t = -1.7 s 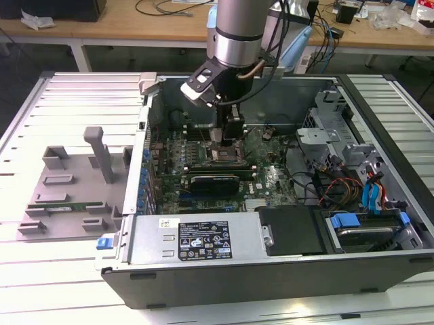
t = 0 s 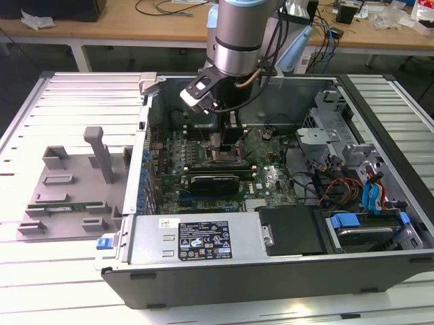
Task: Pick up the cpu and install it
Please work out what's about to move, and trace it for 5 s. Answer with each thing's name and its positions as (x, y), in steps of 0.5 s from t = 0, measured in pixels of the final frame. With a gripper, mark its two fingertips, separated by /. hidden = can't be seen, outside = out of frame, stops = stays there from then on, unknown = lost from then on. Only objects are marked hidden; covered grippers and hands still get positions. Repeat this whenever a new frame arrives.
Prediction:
square silver CPU: (221, 140) (222, 144) (221, 146) (221, 148) stops
gripper: (224, 151)/(221, 137) (224, 155)/(221, 141) (223, 157)/(221, 143) (223, 159)/(221, 145) (223, 161)/(220, 147) (223, 164)/(220, 150) (223, 163)/(220, 149) stops

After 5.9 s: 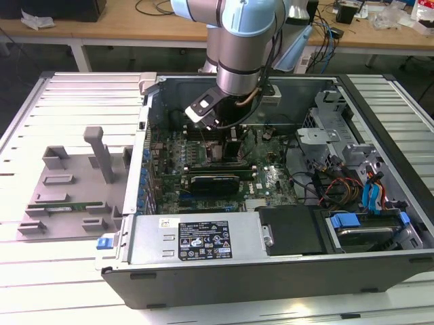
gripper: (225, 162)/(223, 147) (225, 161)/(223, 145) (226, 159)/(223, 143) (226, 160)/(223, 144) (226, 161)/(223, 145) (226, 157)/(224, 141) (225, 152)/(224, 143) (225, 145)/(225, 144) stops

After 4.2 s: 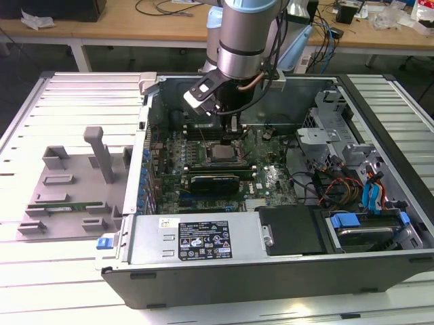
gripper: (225, 144)/(225, 144) (225, 144)/(225, 144) (225, 144)/(225, 144) (226, 140)/(226, 140) (226, 138)/(226, 138) (226, 137)/(226, 136) (226, 135)/(226, 135) (226, 134)/(226, 134) (227, 133)/(227, 133) (230, 133)/(230, 133) (232, 129)/(232, 128)

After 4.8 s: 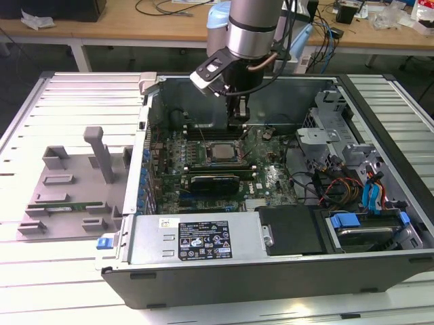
gripper: (231, 131)/(231, 131) (233, 125)/(233, 125) (234, 119)/(234, 119) (235, 113)/(235, 113) (236, 113)/(236, 112) (243, 113)/(243, 113) (257, 116)/(257, 116) (268, 120)/(268, 120) (272, 126)/(271, 126) (268, 131)/(268, 131) (264, 136)/(264, 136)

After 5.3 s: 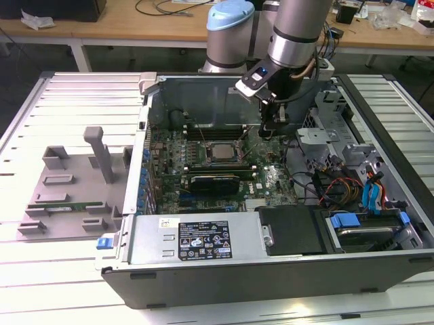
metal CPU socket retention frame: (248, 142) (244, 142) (241, 142) (238, 142) (234, 144) (230, 146) (226, 149) (223, 150) stops
gripper: (264, 136)/(263, 136) (260, 136)/(260, 136) (254, 136)/(254, 136) (245, 137)/(245, 136) (241, 137)/(241, 136) (237, 137)/(237, 137) (233, 137)/(233, 137) (228, 137)/(228, 137) (225, 138)/(225, 138) (219, 141)/(219, 141) (215, 144)/(215, 144)

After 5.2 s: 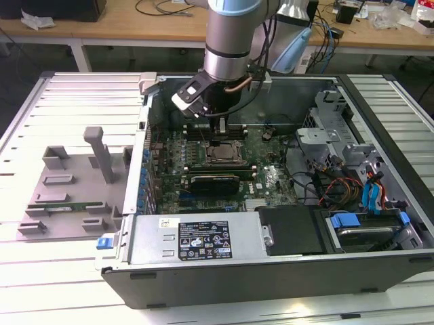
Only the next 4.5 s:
gripper: (214, 146)/(214, 146) (214, 150)/(214, 150) (214, 151)/(214, 151) (214, 151)/(214, 151) (219, 151)/(219, 151) (222, 143)/(222, 143) (223, 139)/(223, 139) (223, 140)/(223, 140) (224, 133)/(224, 133) (224, 130)/(224, 130)

